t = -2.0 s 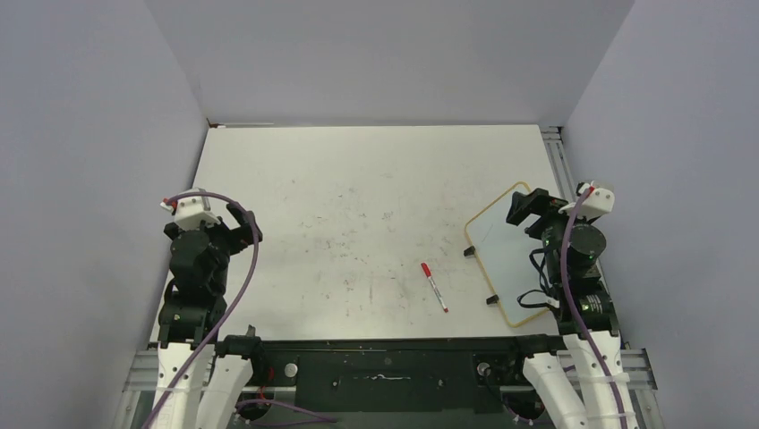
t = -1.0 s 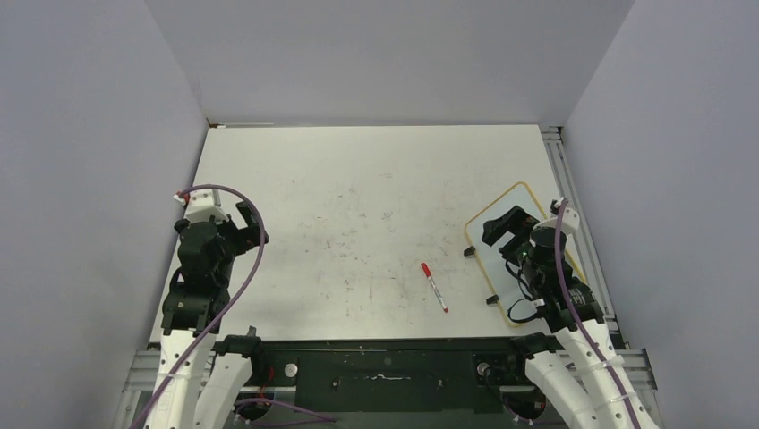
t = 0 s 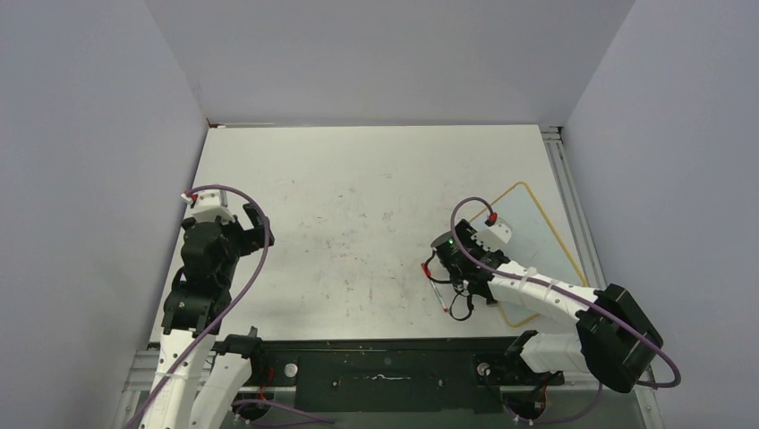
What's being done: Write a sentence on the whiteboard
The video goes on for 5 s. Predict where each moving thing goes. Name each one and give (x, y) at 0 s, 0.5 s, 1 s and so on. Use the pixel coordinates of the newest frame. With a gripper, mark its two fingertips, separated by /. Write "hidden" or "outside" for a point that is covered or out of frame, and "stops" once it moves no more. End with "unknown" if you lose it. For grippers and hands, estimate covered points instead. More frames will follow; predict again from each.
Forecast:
robot's right gripper: (450, 239)/(472, 257) (457, 242)/(474, 261) (462, 244)/(477, 262) (467, 244)/(479, 262) (472, 248)/(479, 258) (473, 249)/(477, 254) (465, 252)/(470, 256) (443, 258)/(446, 259) (450, 238)/(472, 255) (461, 243)/(479, 260) (463, 244)/(475, 260)

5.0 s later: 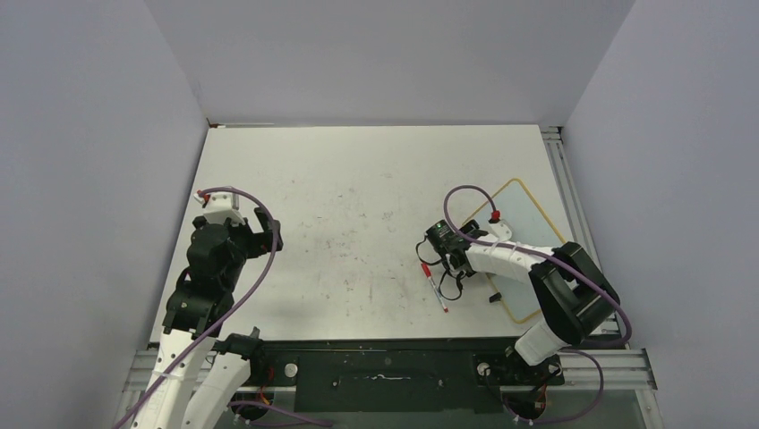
yellow-framed whiteboard: (519, 250) (519, 250) (518, 248) (513, 241) (498, 231) (469, 218) (429, 212) (397, 213) (383, 217) stops
robot's left gripper: (239, 227)/(278, 221) (239, 227)/(279, 222) (240, 227)/(279, 222) (240, 227)/(279, 222) (240, 227)/(279, 222) (240, 227)/(279, 222) (239, 227)/(279, 222) (240, 228)/(279, 222) (240, 228)/(279, 222) (241, 228)/(280, 223) (269, 224)/(306, 231)
robot's right gripper: (463, 244)/(475, 260) (466, 248)/(476, 262) (468, 248)/(472, 254) (459, 247)/(464, 252) (444, 244)/(450, 247) (421, 242)/(427, 244) (393, 246)/(399, 246) (366, 263)/(372, 261) (353, 274)/(372, 266) (361, 273)/(388, 261) (420, 281)/(447, 277)

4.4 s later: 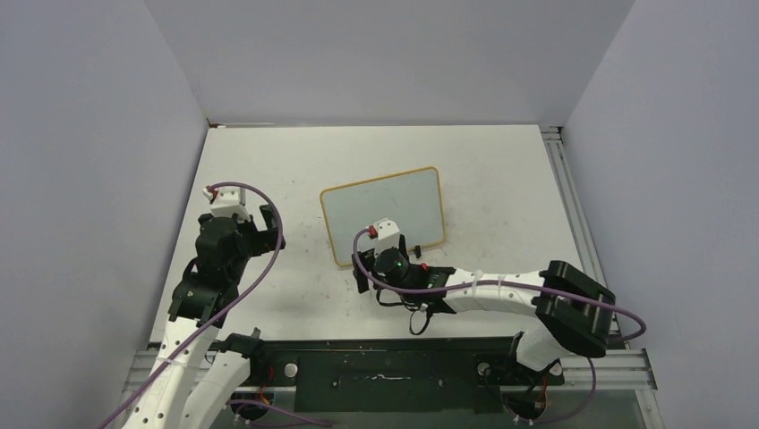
white marker pen: hidden hidden hidden (431, 290) (421, 294) (416, 313) (415, 341) (412, 320) hidden hidden hidden
red marker cap: hidden hidden hidden hidden (403, 276) (401, 295) (397, 329) hidden hidden hidden hidden
robot's left gripper: (240, 228)/(280, 223) (263, 225)/(301, 230) (308, 205)/(342, 224) (343, 226)/(367, 258) (375, 282)/(381, 325) (386, 294)/(385, 337) (397, 320)/(395, 337) (393, 318)/(393, 323) (388, 301)/(388, 306) (390, 314)/(390, 319) (391, 309)/(391, 314)
robot's right gripper: (356, 272)/(383, 260) (415, 279)/(442, 274) (430, 297)/(450, 294) (432, 297)/(439, 296) (424, 294)/(429, 292) (421, 338)/(425, 336) (418, 348)/(422, 346) (406, 339)/(430, 329) (400, 298)/(425, 286) (400, 309)/(419, 297) (399, 312)/(410, 305)

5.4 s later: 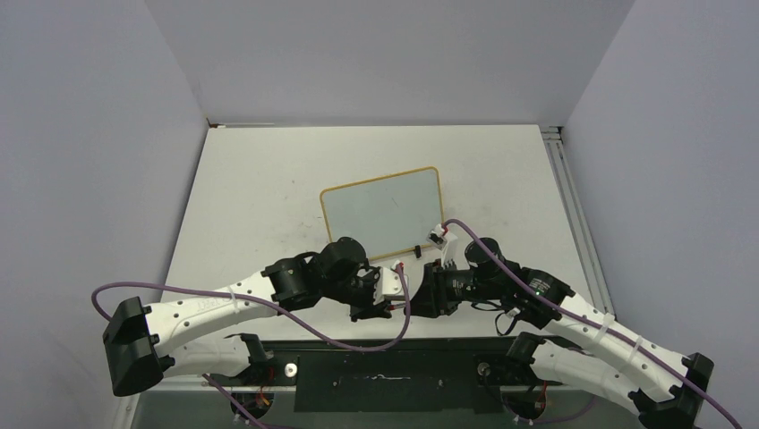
white marker pen: (414, 302) (421, 298) (429, 293) (436, 284) (450, 276) (451, 260) (452, 232) (458, 228) (454, 229) (440, 231) (426, 234)
red marker cap: hidden hidden (404, 293) hidden hidden hidden (287, 223) hidden (300, 269) stops
robot's left gripper: (392, 310)/(392, 315) (397, 309)/(397, 313) (404, 298)/(404, 303) (409, 287)/(410, 292) (377, 293)/(378, 298) (341, 242)/(344, 245) (286, 233)/(290, 232) (289, 255)/(293, 255) (288, 264)/(301, 262) (270, 256)/(303, 251) (274, 223)/(306, 221)
robot's right gripper: (405, 311)/(410, 308) (412, 307)/(415, 305) (421, 300)/(424, 297) (428, 292)/(432, 289) (450, 286)/(454, 282) (448, 261)/(454, 259) (448, 228)/(453, 228) (451, 229)/(455, 229) (450, 231)/(454, 231) (455, 229)/(460, 229) (455, 229)/(459, 228)

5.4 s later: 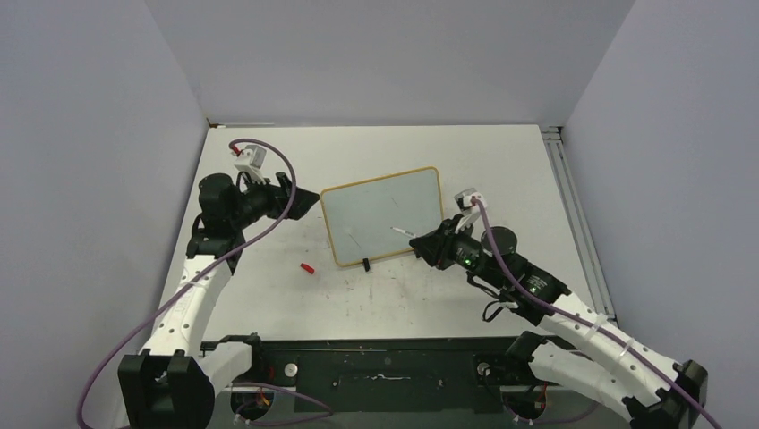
white marker pen: (415, 236) (392, 232) (375, 224) (359, 216) (353, 212) (350, 210) (348, 209) (348, 210) stops
robot's left gripper: (293, 191)/(318, 194) (307, 196)/(322, 195) (313, 199)/(322, 197) (322, 205)/(328, 203) stops
robot's right gripper: (411, 241)/(415, 239) (374, 235)/(378, 233) (353, 220)/(357, 217) (351, 217)/(355, 215) (348, 213)/(353, 211) (344, 212)/(349, 209) (344, 209)/(349, 207) (344, 209)/(349, 207) (347, 214)/(352, 212) stops

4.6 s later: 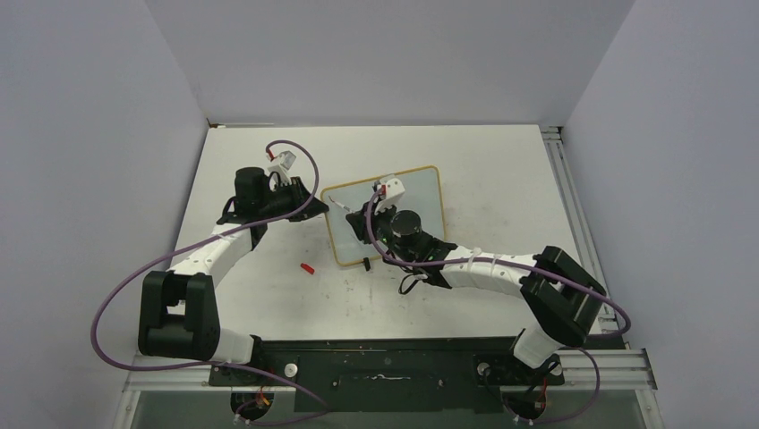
white marker pen: (351, 213) (354, 212) (356, 212) (356, 210) (356, 209) (354, 212) (353, 216) (352, 218) (354, 226) (355, 231) (358, 225)
robot's right gripper: (348, 216)/(353, 214) (350, 212)/(355, 210) (350, 214)/(355, 212) (351, 213)/(356, 211) (352, 210)/(357, 208) (351, 211)/(355, 209) (348, 218)/(353, 216) (349, 218)/(353, 216) (348, 226)/(353, 224) (348, 233)/(353, 231) (354, 224)/(359, 221)

